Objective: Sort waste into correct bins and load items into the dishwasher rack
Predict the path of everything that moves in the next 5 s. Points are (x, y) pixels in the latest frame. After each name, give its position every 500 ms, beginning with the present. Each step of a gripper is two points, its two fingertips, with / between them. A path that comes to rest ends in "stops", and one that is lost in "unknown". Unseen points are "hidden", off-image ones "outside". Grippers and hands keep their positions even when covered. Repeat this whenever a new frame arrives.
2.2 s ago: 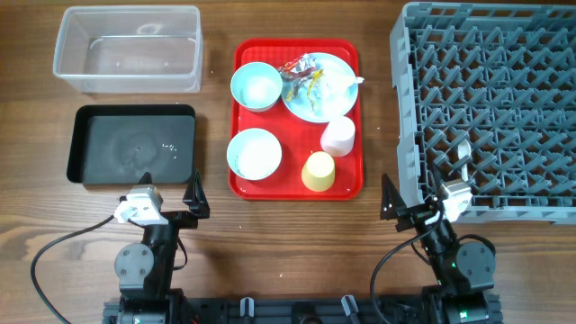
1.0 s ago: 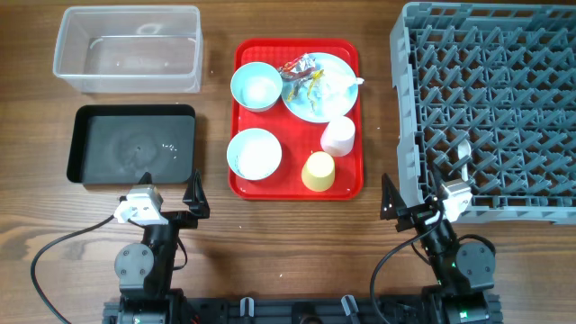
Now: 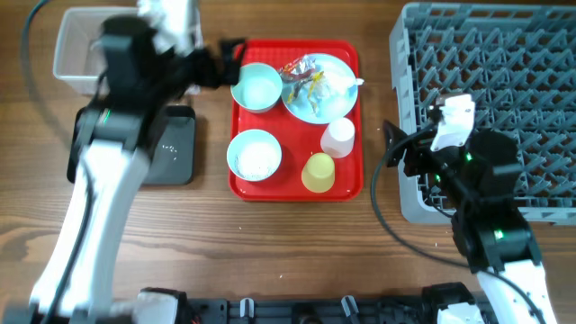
yellow wrapper: (306, 86) (306, 87) (306, 90) (259, 78) (213, 66) (184, 59) hidden (151, 50) stops
red wrapper: (296, 67) hidden hidden hidden hidden (298, 66) (299, 65) (292, 50) (272, 16) hidden hidden
robot's left gripper: (199, 36)/(246, 43) (304, 46)/(341, 66) (299, 57)/(329, 72) (309, 81)/(309, 81) (238, 56)/(238, 56) (157, 33)/(165, 31) (237, 43)/(276, 51) (284, 64)/(315, 79) (300, 70)/(300, 70) (136, 32)/(152, 32) (223, 28)/(264, 42)
robot's right gripper: (386, 121)/(434, 113) (452, 126)/(489, 139) (448, 131)/(482, 146) (448, 131)/(482, 146) (448, 131)/(481, 147) (447, 131)/(481, 147) (447, 131)/(481, 147) (446, 133)/(479, 150) stops

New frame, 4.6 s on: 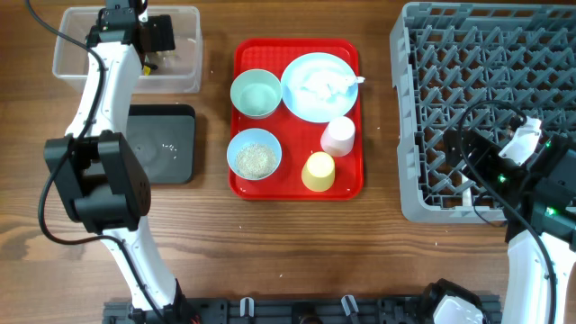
red wrapper: hidden (132, 59) (132, 59) (132, 59) (132, 59) (132, 59) (132, 59) (132, 59) (132, 59) hidden (114, 60)
crumpled white napkin: (331, 83) (331, 83) (338, 82) (322, 45) (269, 44) (243, 60) (246, 60) (252, 51) (224, 19) (180, 41) (161, 61)
robot's left gripper: (120, 34)/(164, 33) (272, 34)/(309, 56) (320, 80)/(332, 90) (322, 43)/(322, 43) (163, 17)/(163, 17) (198, 17)/(232, 24) (237, 47)/(267, 58) (251, 56)/(254, 57) (241, 25)/(241, 25) (111, 29)/(158, 26) (226, 123)/(267, 129)

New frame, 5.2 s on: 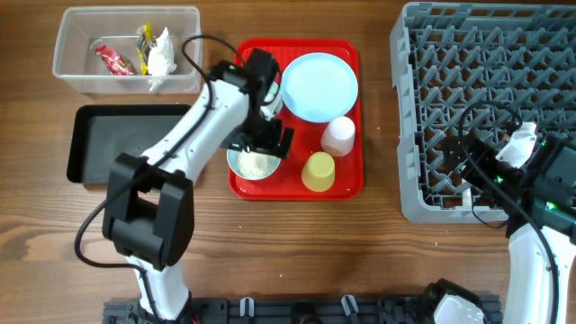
blue bowl: (254, 154) (254, 154) (254, 154) (254, 154) (254, 154) (253, 153) (235, 149) (192, 144) (140, 131) (163, 134) (147, 125)
white rice: (255, 160) (255, 160) (255, 160) (255, 160) (255, 160) (254, 159) (236, 156) (192, 149) (134, 138) (157, 151) (144, 159)
robot's left gripper: (244, 148)/(284, 156) (243, 155)/(283, 162) (255, 159)/(289, 167) (265, 151)/(289, 157) (272, 158)/(288, 163) (279, 159)/(282, 159) (275, 155)/(275, 155) (215, 132)/(216, 132) (150, 117)/(150, 117) (162, 122)/(162, 122) (138, 117)/(138, 117)
robot's right gripper: (444, 141)/(476, 161) (444, 141)/(476, 161) (444, 142)/(475, 162) (440, 144)/(471, 165) (436, 131)/(465, 144) (394, 130)/(434, 133) (405, 121)/(451, 126) (405, 123)/(451, 128) (404, 125)/(451, 130) (404, 129)/(451, 134) (404, 129)/(451, 135)

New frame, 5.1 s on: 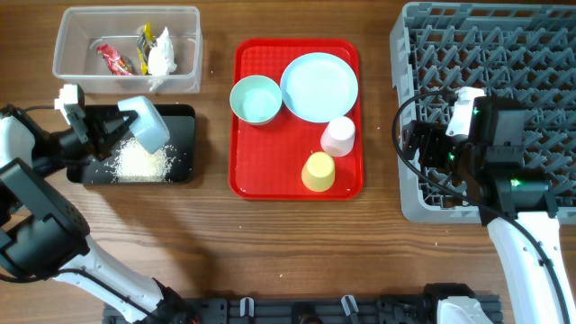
blue bowl: (145, 123) (140, 113) (171, 112) (246, 124) (273, 152) stops
pale pink cup: (337, 136) (337, 136) (337, 136) (337, 136) (337, 136) (337, 136) (337, 136) (338, 136) (339, 139) (380, 133) (456, 135)
robot's left gripper: (136, 114)/(136, 113) (130, 104)/(130, 104) (132, 105)/(132, 104) (268, 133)/(269, 133) (261, 142)/(291, 154) (159, 97)/(206, 89) (126, 100)/(177, 93) (117, 98)/(169, 92) stops
robot's right gripper: (404, 129)/(451, 135) (404, 129)/(451, 135) (404, 129)/(451, 135) (404, 131)/(450, 137) (399, 129)/(444, 133) (337, 114)/(385, 109) (323, 120)/(364, 115) (324, 127)/(362, 122) (329, 136)/(353, 134) (340, 123)/(368, 121) (493, 115)/(523, 131)

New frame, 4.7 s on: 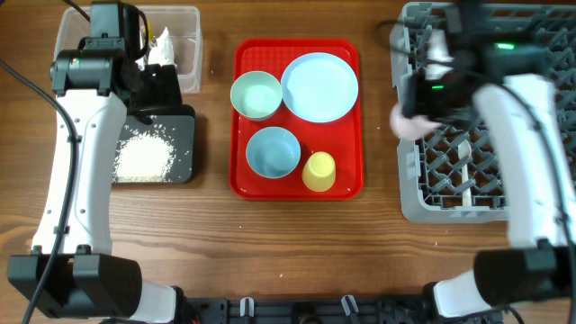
pale pink cup: (413, 121) (494, 146) (555, 169) (550, 179) (548, 182) (541, 184) stops
yellow cup: (318, 171) (318, 171) (318, 171) (318, 171) (318, 171) (318, 171) (318, 172) (318, 173) (330, 160) (435, 129) (552, 133)
robot's right gripper: (404, 111)/(435, 115) (547, 133)/(574, 157) (556, 153)/outside (548, 162)/(571, 185) (568, 134)/outside (405, 69)/(452, 78) (297, 170)/(335, 161) (301, 171)/(338, 164) (326, 168)/(350, 166) (420, 96)/(448, 104) outside

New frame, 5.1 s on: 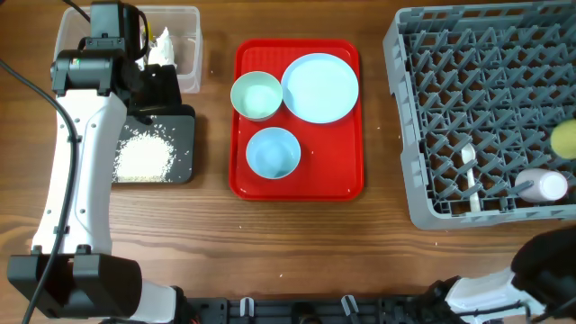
yellow cup: (570, 140) (574, 155) (574, 147) (574, 147) (574, 147) (558, 148) stops
robot's right gripper: outside outside outside outside outside outside (573, 104)/outside (561, 137)/(566, 143) (564, 128)/(570, 136) (335, 82)/(360, 83) (292, 132)/(303, 131)

